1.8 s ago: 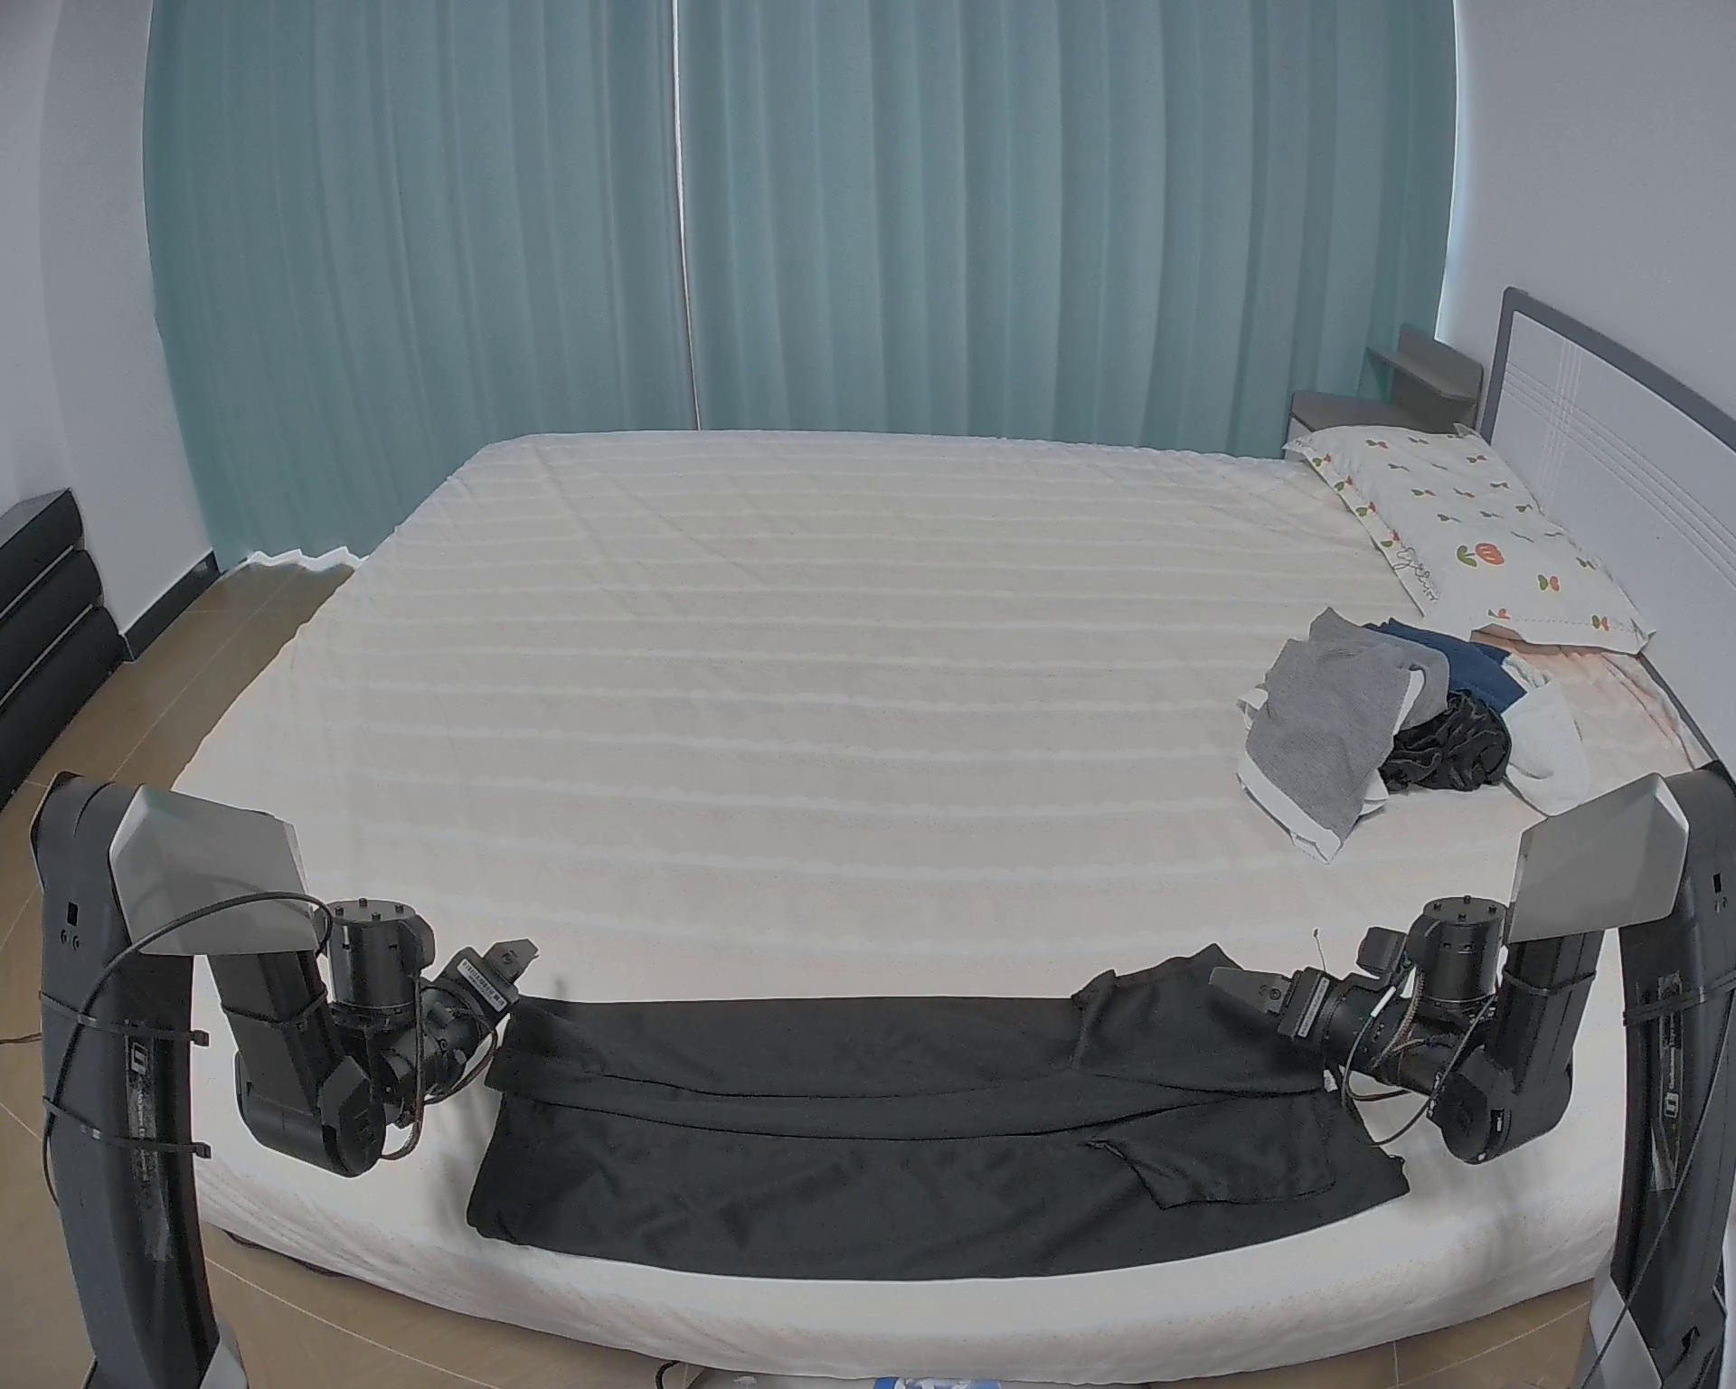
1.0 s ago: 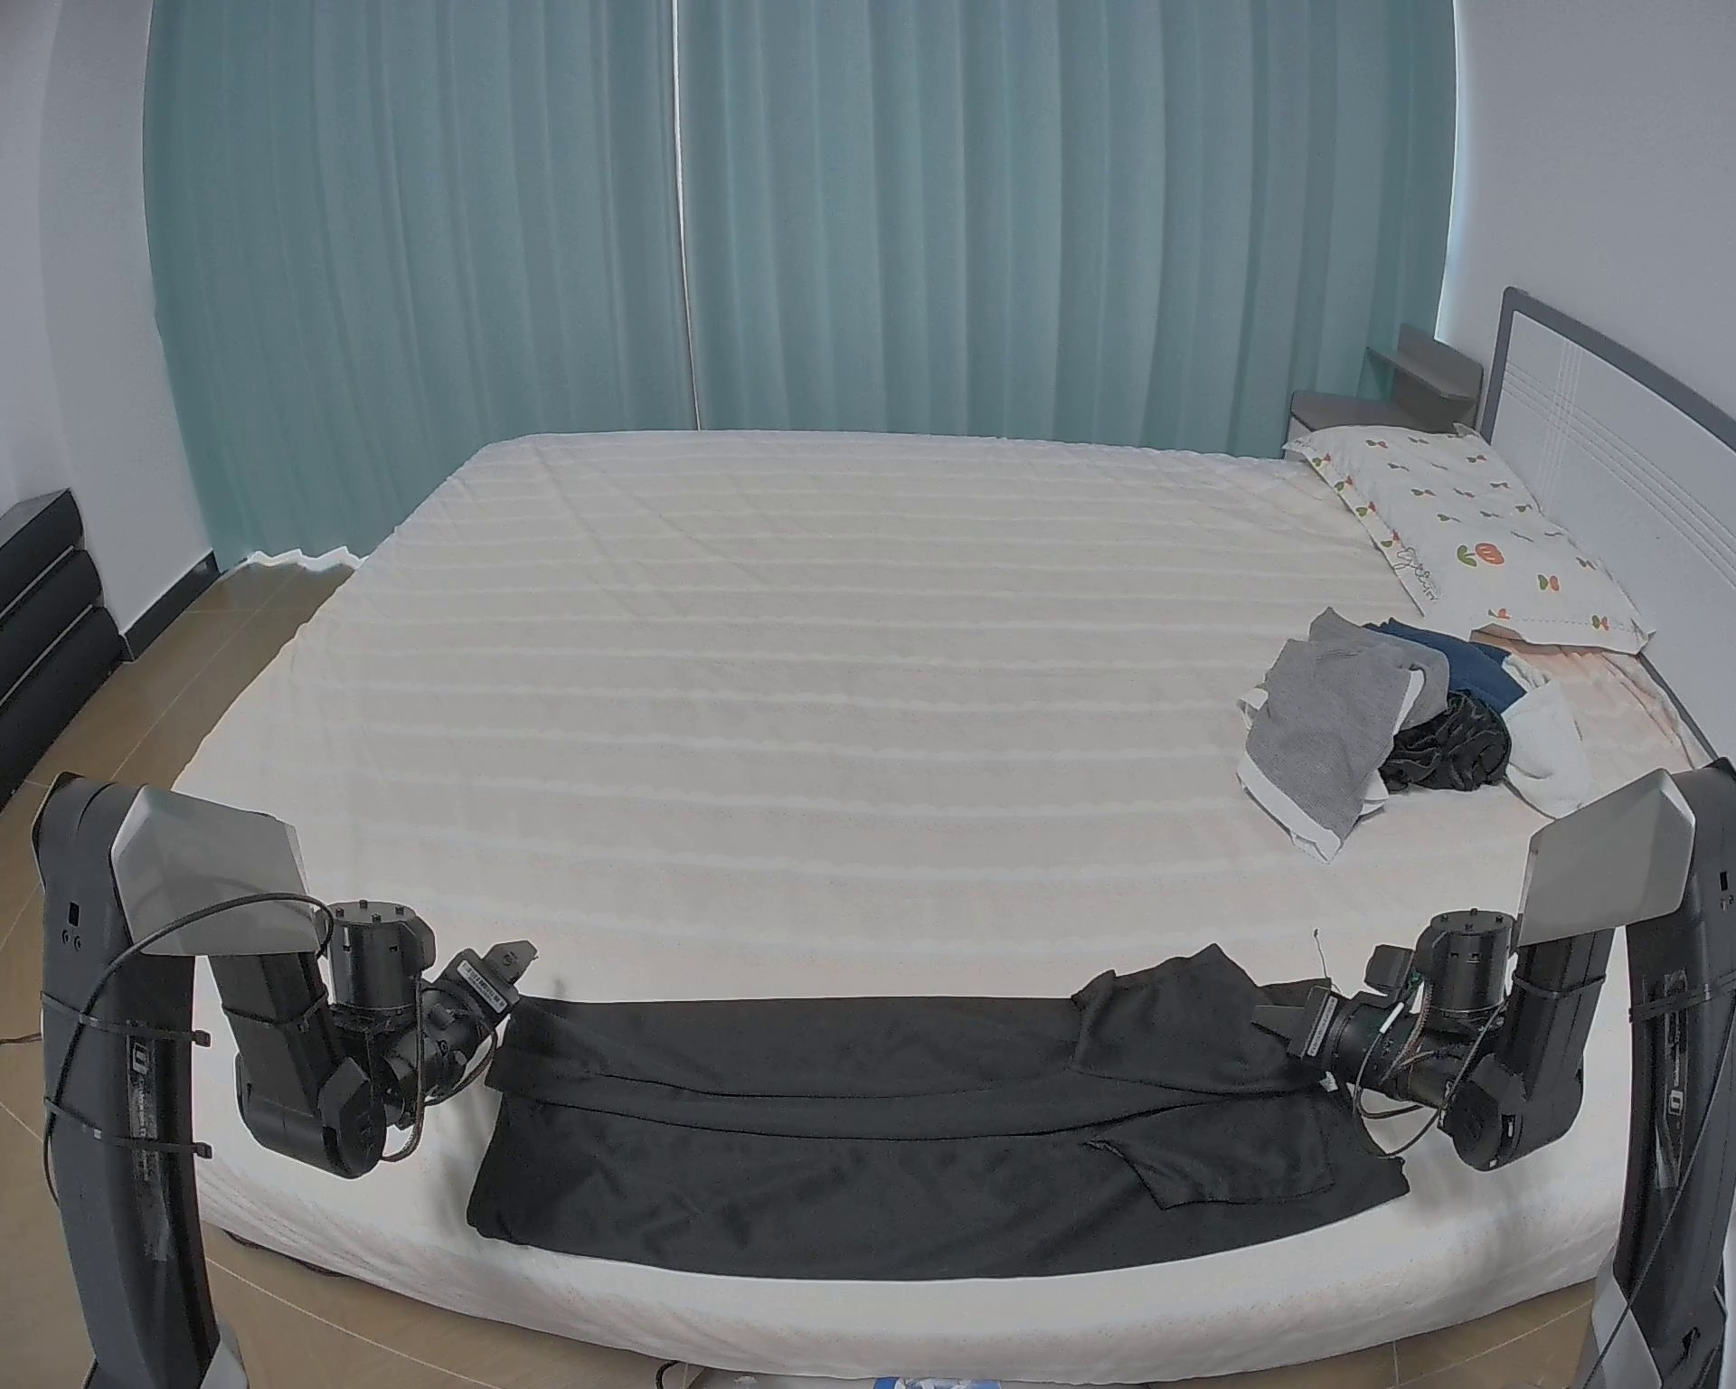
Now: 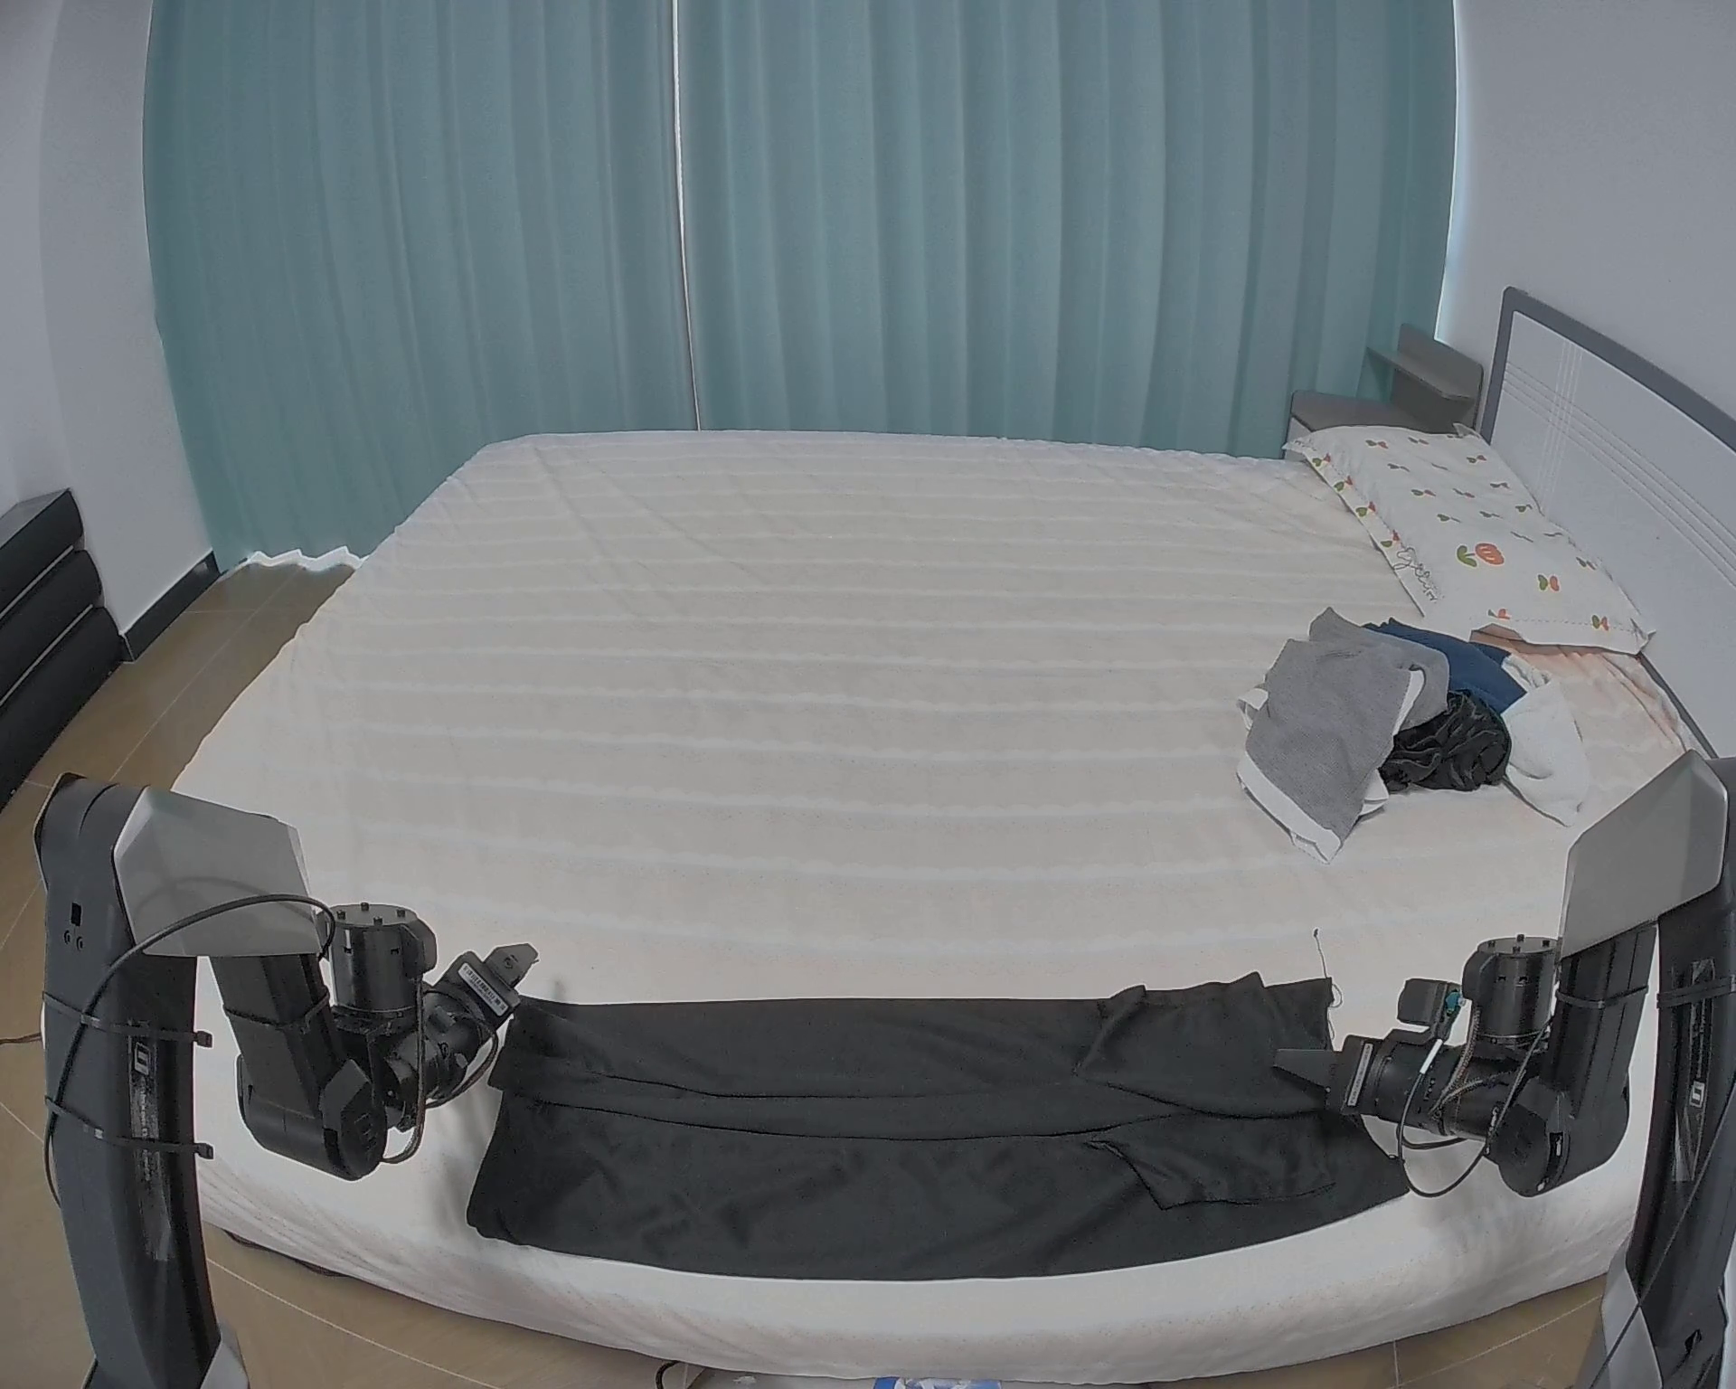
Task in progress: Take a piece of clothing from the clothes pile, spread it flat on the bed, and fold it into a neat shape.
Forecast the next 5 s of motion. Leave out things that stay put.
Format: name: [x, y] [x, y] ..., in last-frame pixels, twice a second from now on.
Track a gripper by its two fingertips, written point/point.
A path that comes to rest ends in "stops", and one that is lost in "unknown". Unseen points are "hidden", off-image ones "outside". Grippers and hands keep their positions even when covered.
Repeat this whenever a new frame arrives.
black shirt: [938, 1129] [938, 1129] [938, 1129] [938, 1129] [938, 1129] [938, 1129] [938, 1129] [938, 1129] [938, 1129] [936, 1116] [925, 1085]
robot's left gripper: [463, 1026]/[529, 952] [452, 1024]/[515, 948] [438, 1019]/[500, 942] [436, 1022]/[498, 946] [437, 1023]/[499, 947] [436, 1025]/[498, 949] [441, 1053]/[516, 988] [468, 1081]/[557, 1025] [503, 1047]/[508, 1044] [485, 989]/[490, 985] [468, 901]/[471, 896]
robot's right gripper: [1286, 1047]/[1303, 1049] [1284, 953]/[1352, 980] [1231, 1024]/[1305, 1089] [1220, 1056]/[1302, 1119] [1220, 1038]/[1295, 1111] [1244, 1065]/[1278, 1095] [1257, 1034]/[1261, 1038] [1262, 1051]/[1266, 1055] [1264, 1046]/[1268, 1050] [1268, 978]/[1272, 982] [1294, 897]/[1297, 901]

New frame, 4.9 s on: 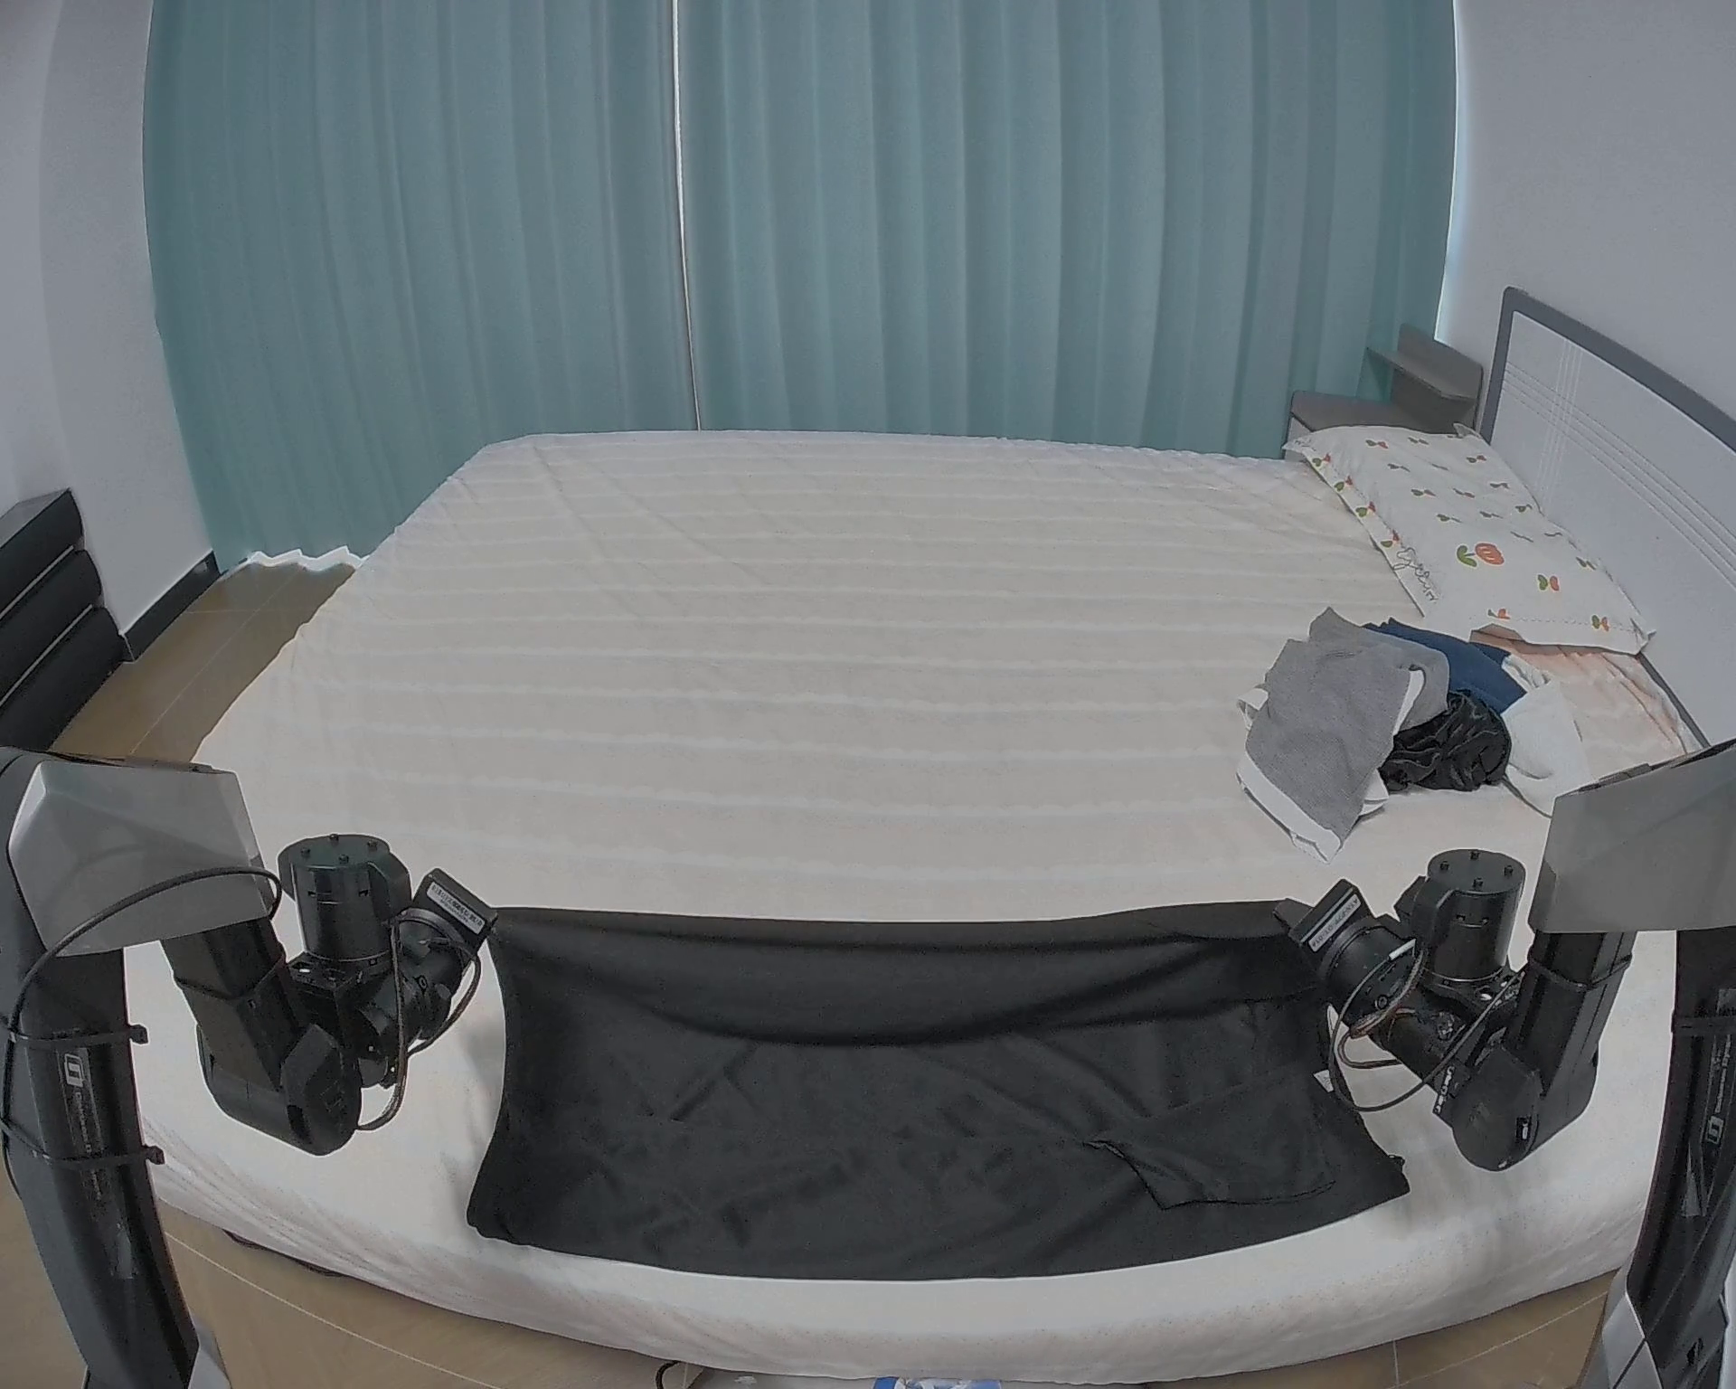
black shirt: [925, 1085] [925, 1087] [932, 1112] [937, 1132] [938, 1136] [938, 1137] [938, 1137] [938, 1137] [938, 1137] [938, 1137] [938, 1111]
robot's left gripper: [471, 912]/[474, 906] [459, 893]/[462, 887] [468, 954]/[472, 950] [482, 1062]/[488, 1060] [490, 1098]/[497, 1096] [432, 1097]/[529, 1066] [452, 1152]/[550, 1149] [458, 1161]/[556, 1162] [489, 1196]/[495, 1197] [437, 1162]/[538, 1163] [438, 1135]/[537, 1128]
robot's right gripper: [1291, 900]/[1294, 904] [1288, 895]/[1291, 900] [1294, 947]/[1298, 951] [1288, 1052]/[1293, 1054] [1289, 1082]/[1294, 1084] [1270, 1039]/[1340, 1088] [1286, 1019]/[1352, 1074] [1330, 988]/[1391, 1049] stops

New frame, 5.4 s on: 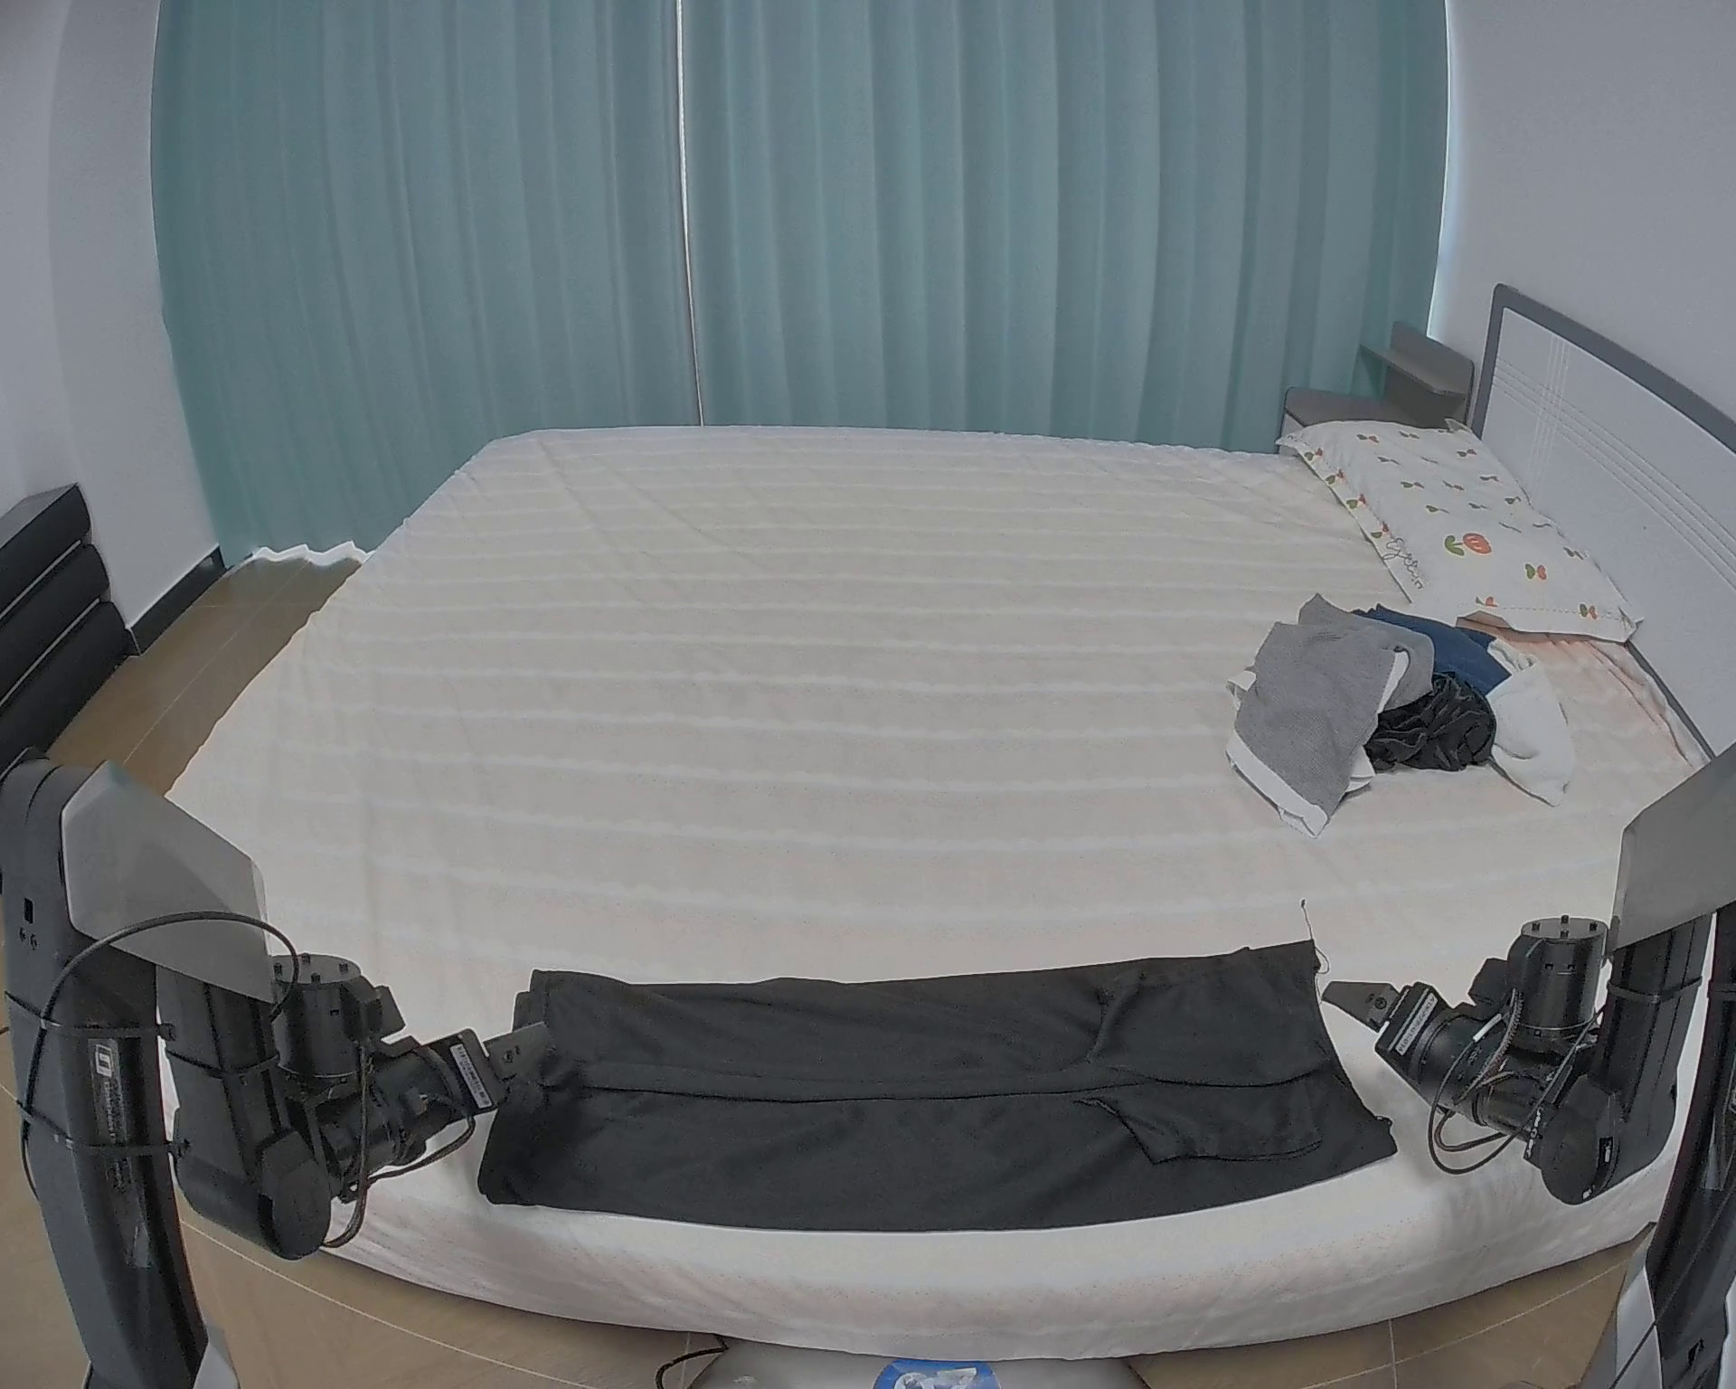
black shirt: [938, 1096] [938, 1093] [938, 1093] [931, 1092] [924, 1091] [918, 1073] [912, 1052] [912, 1049] [913, 1051] [898, 1053] [844, 1058]
robot's left gripper: [448, 1061]/[542, 1030] [495, 1030]/[596, 1005] [497, 1054]/[602, 1042] [547, 1060]/[557, 1059] [515, 1047]/[522, 1046] [501, 1033]/[509, 1032] [496, 993]/[503, 990] [540, 970]/[548, 966] [567, 965]/[575, 961] [694, 932]/[703, 929] [821, 906]/[832, 902]
robot's right gripper: [1334, 984]/[1394, 1044] [1321, 993]/[1383, 1052] [1303, 1006]/[1368, 1062] stops

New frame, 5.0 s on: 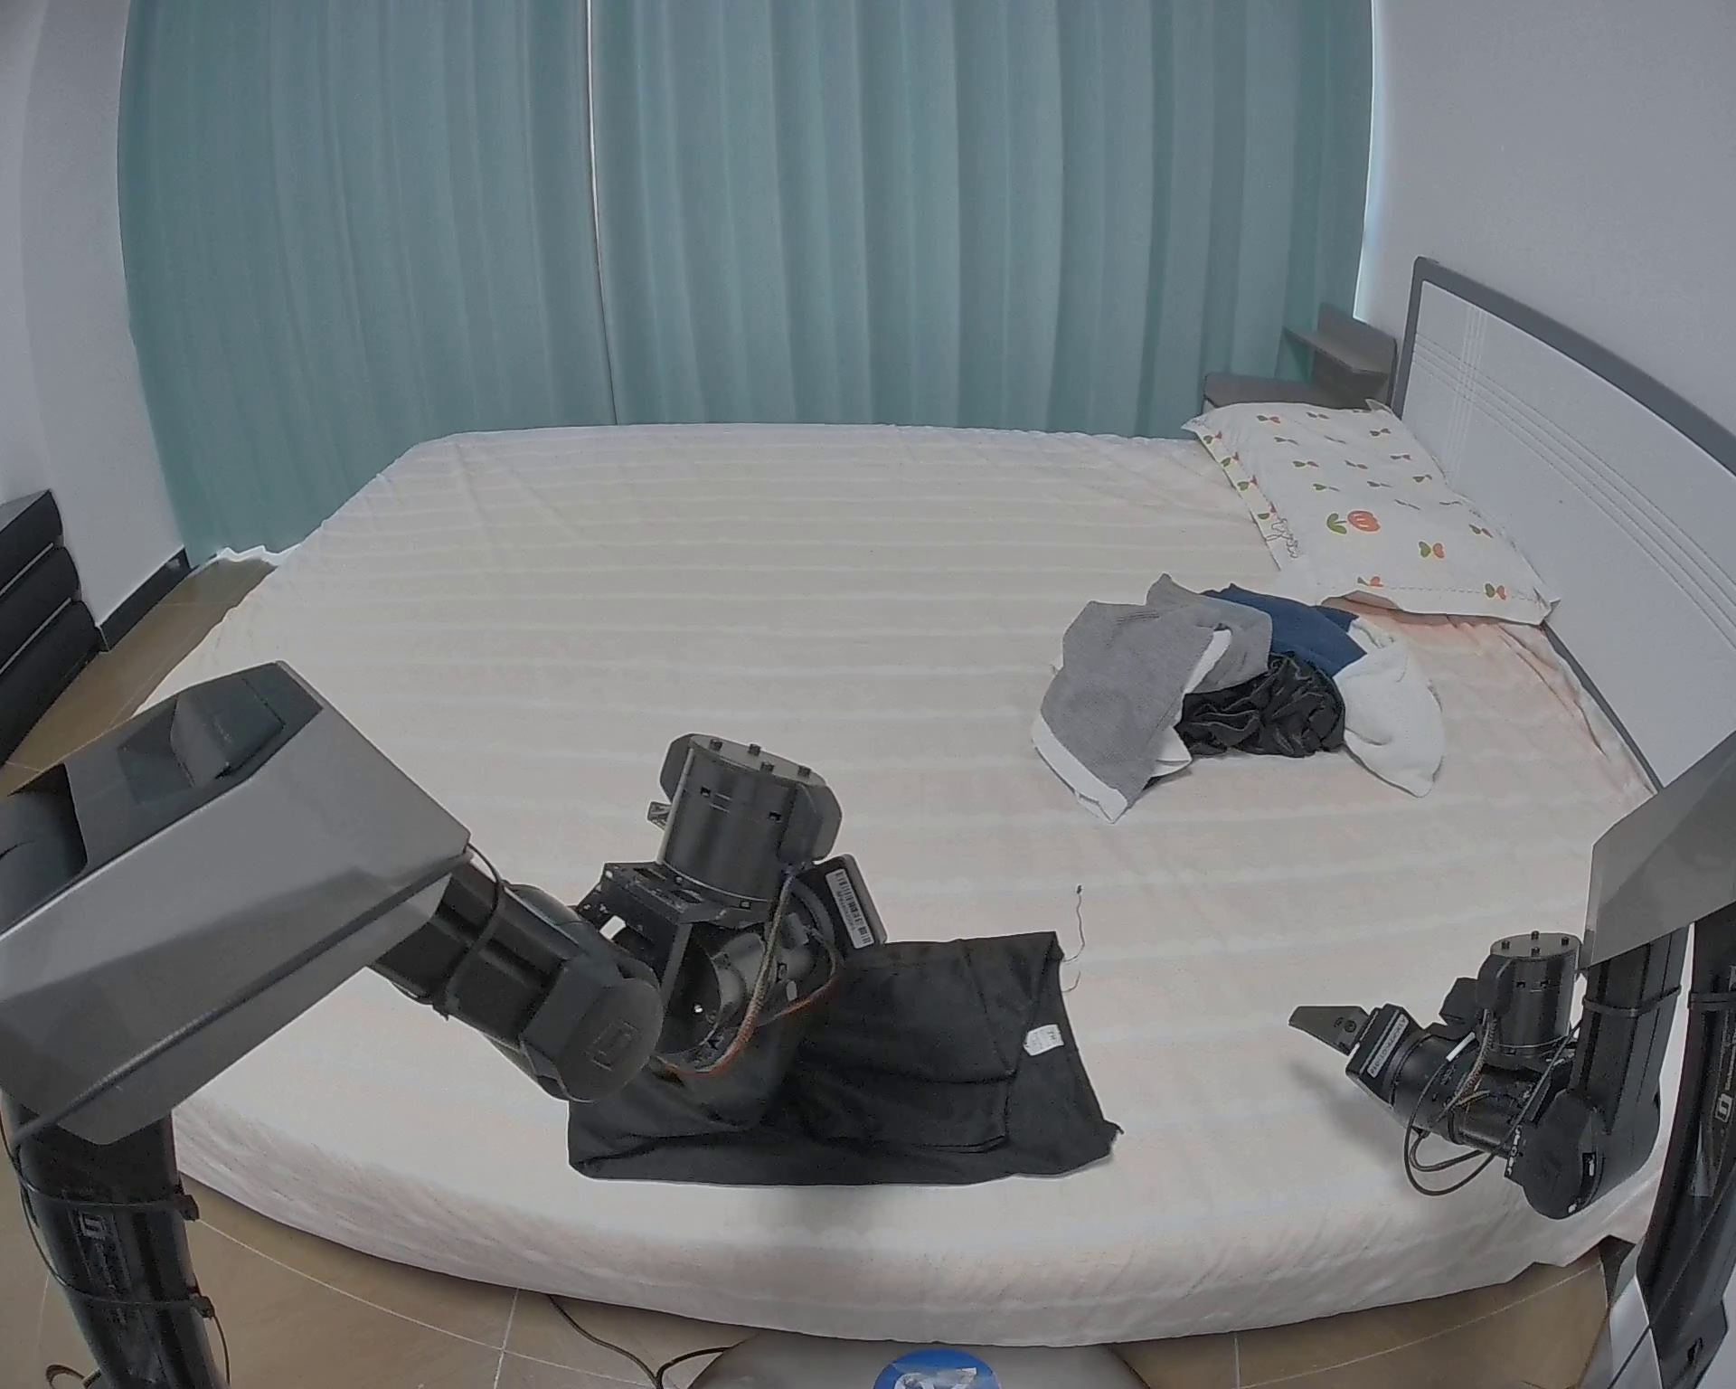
black shirt: [844, 1058] [787, 1074] [787, 1082] [787, 1073] [788, 1050] [789, 1039] [824, 1041] [921, 1043] [1048, 1038] [1110, 1047] [1118, 1055]
robot's left gripper: [821, 906]/[832, 902] [858, 923]/[870, 917] [804, 953]/[927, 885] [672, 1039]/[775, 958] [600, 1068]/[689, 982] [589, 1058]/[675, 970] [549, 1036]/[627, 943] [534, 1028]/[606, 931] [538, 1036]/[609, 938] [551, 1056]/[624, 961] [553, 1064]/[627, 970]
robot's right gripper: [1302, 1008]/[1365, 1067] [1302, 1009]/[1364, 1068] [1301, 1012]/[1364, 1071] [1301, 1015]/[1364, 1073] [1281, 1030]/[1347, 1085] [1274, 1037]/[1341, 1091] [1275, 1030]/[1343, 1082] [1236, 998]/[1322, 1032] [1148, 978]/[1248, 1005] [1111, 954]/[1222, 979] [1156, 980]/[1204, 988]

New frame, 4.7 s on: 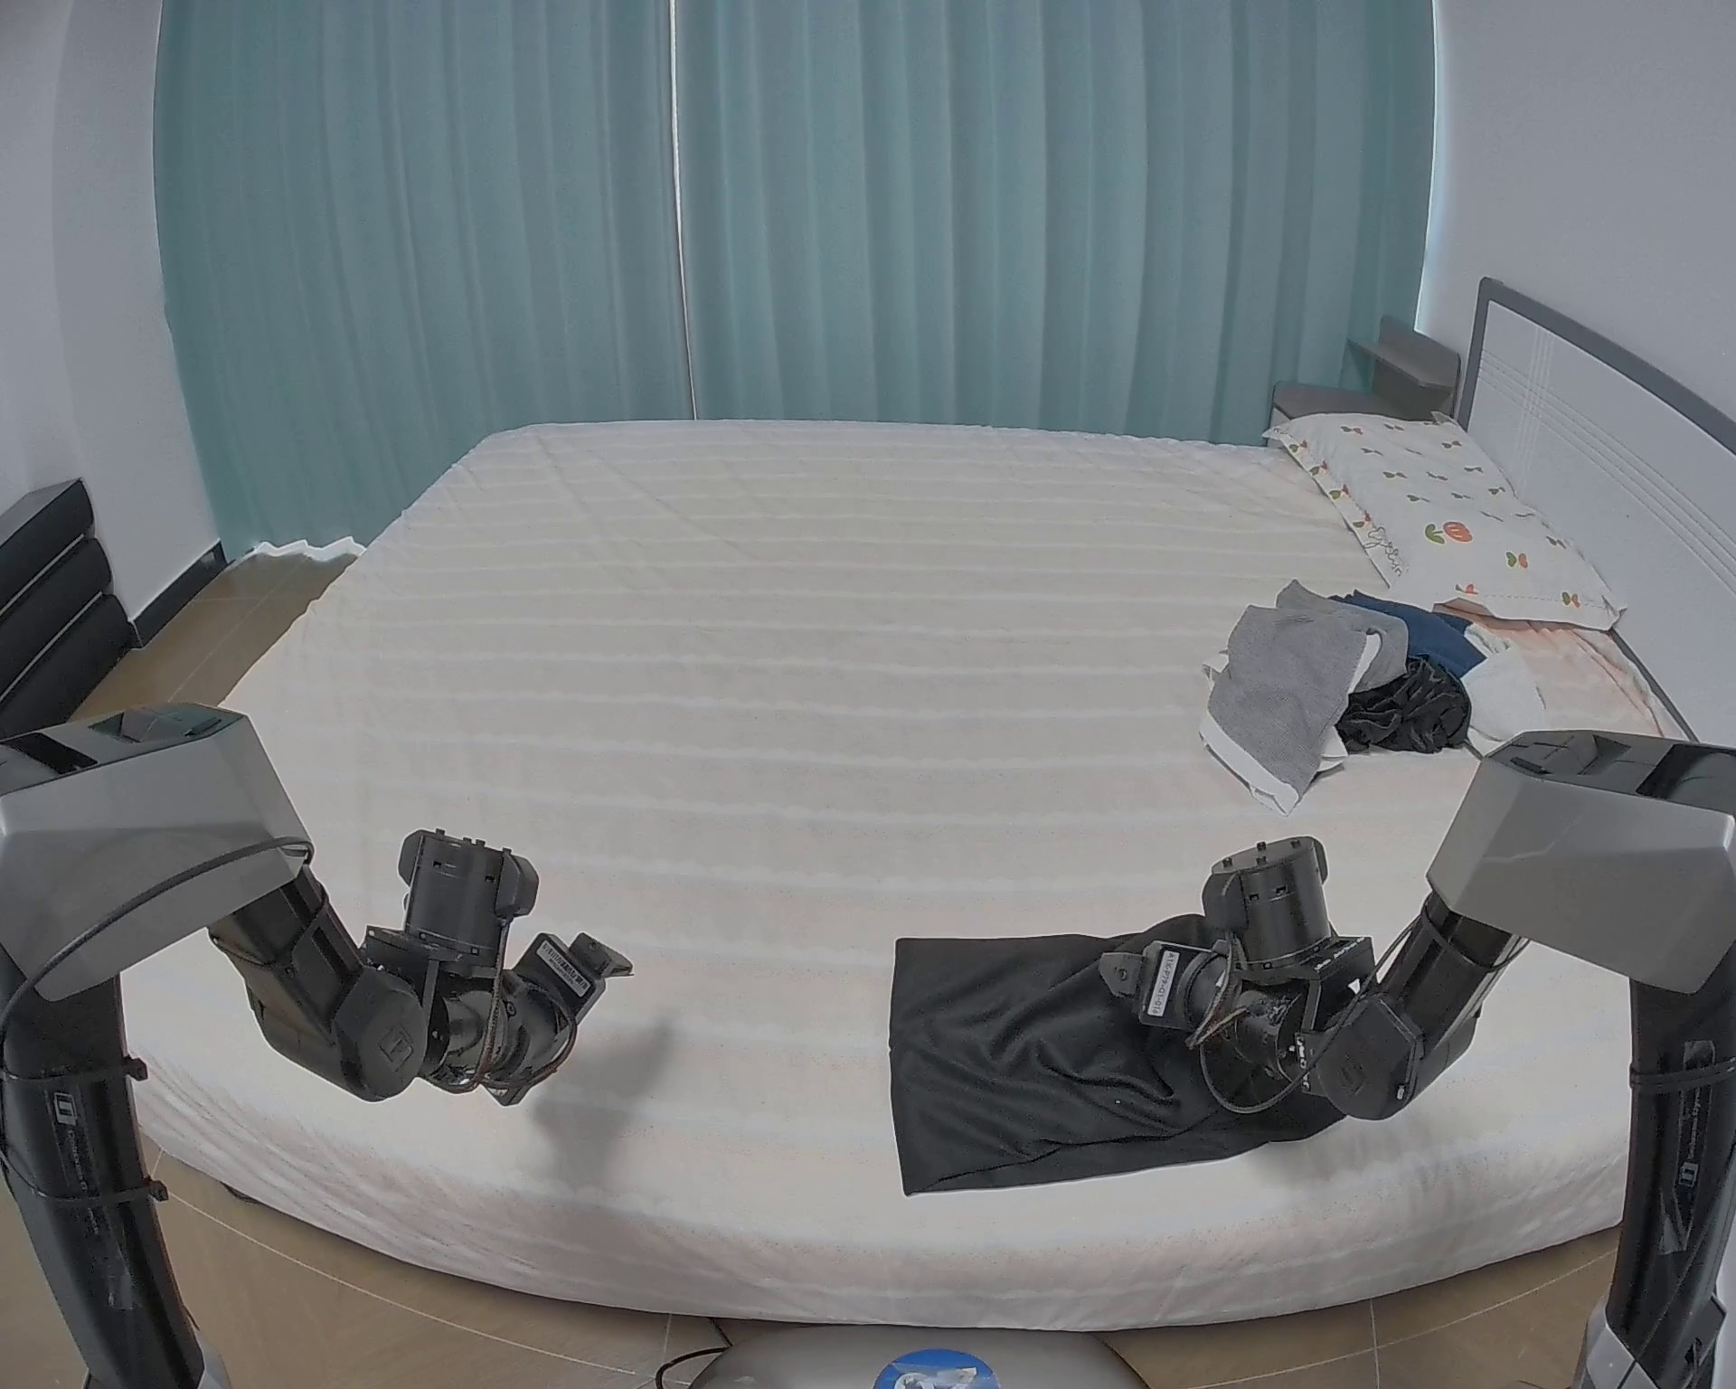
black shirt: [1118, 1055] [1118, 1055] [1115, 1055] [1112, 1055] [1112, 1055] [1112, 1055] [1112, 1055] [1114, 1064] [1121, 1118] stops
robot's right gripper: [1114, 951]/[1226, 973] [1202, 996]/[1208, 997] [1260, 1015]/[1266, 1016] [1305, 1009]/[1310, 1010] [1326, 1030]/[1331, 1031] [1340, 1079]/[1359, 1082] [1357, 970]/[1434, 1004] [1339, 918]/[1387, 987] [1274, 940]/[1327, 1002] [1240, 940]/[1298, 997] [1282, 967]/[1285, 970]

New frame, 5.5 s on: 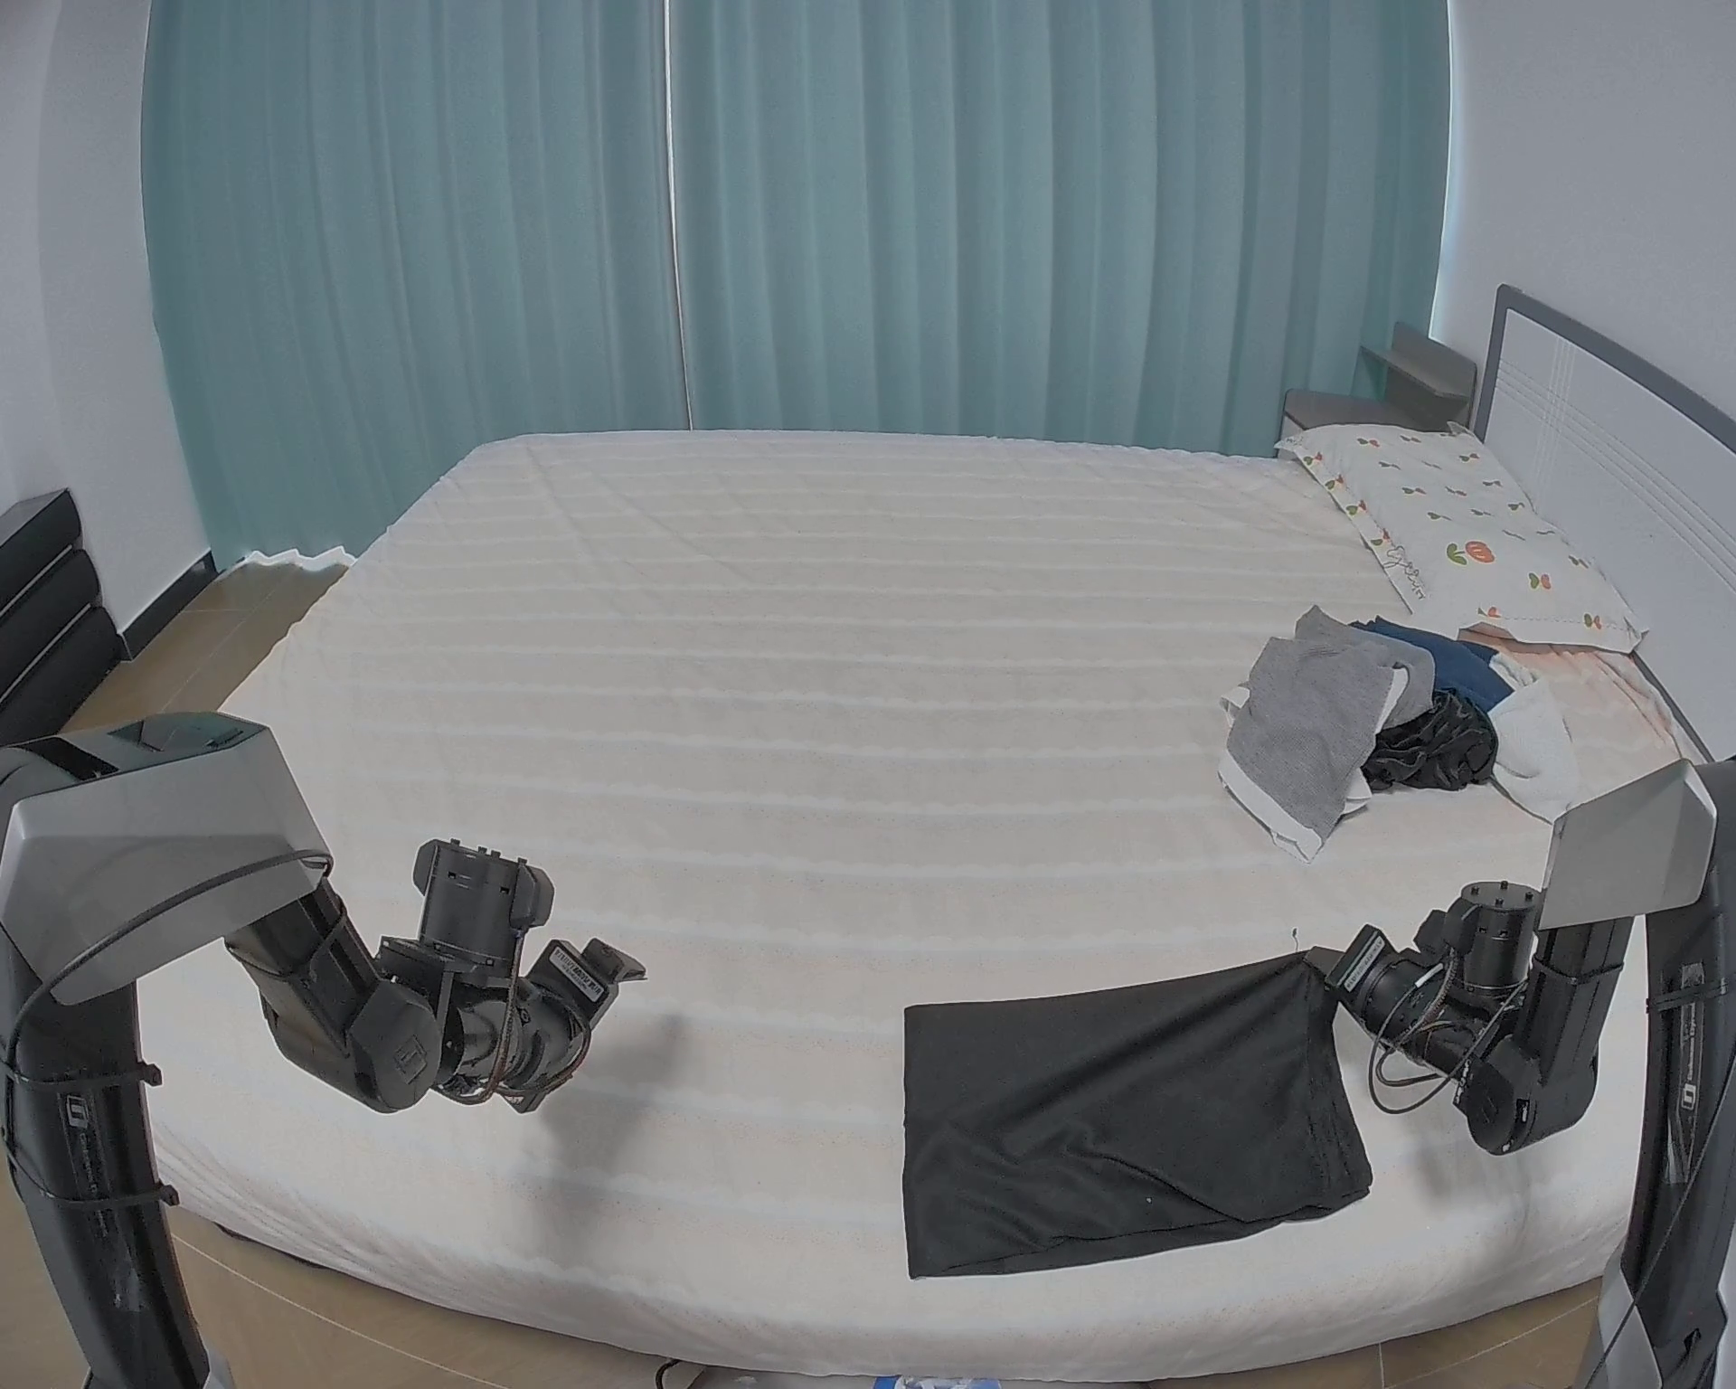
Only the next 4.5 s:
black shirt: [1134, 1118] [1128, 1092] [1121, 1066] [1117, 1045] stops
robot's right gripper: [1317, 947]/[1320, 950] [1305, 930]/[1339, 972] [1301, 1013]/[1357, 1051] [1287, 1052]/[1349, 1074] [1319, 1072]/[1326, 1074] [1356, 1074]/[1359, 1075] [1326, 1069]/[1367, 1083] [1292, 1061]/[1344, 1077] [1339, 1085]/[1343, 1086] [1344, 1086]/[1363, 1090]

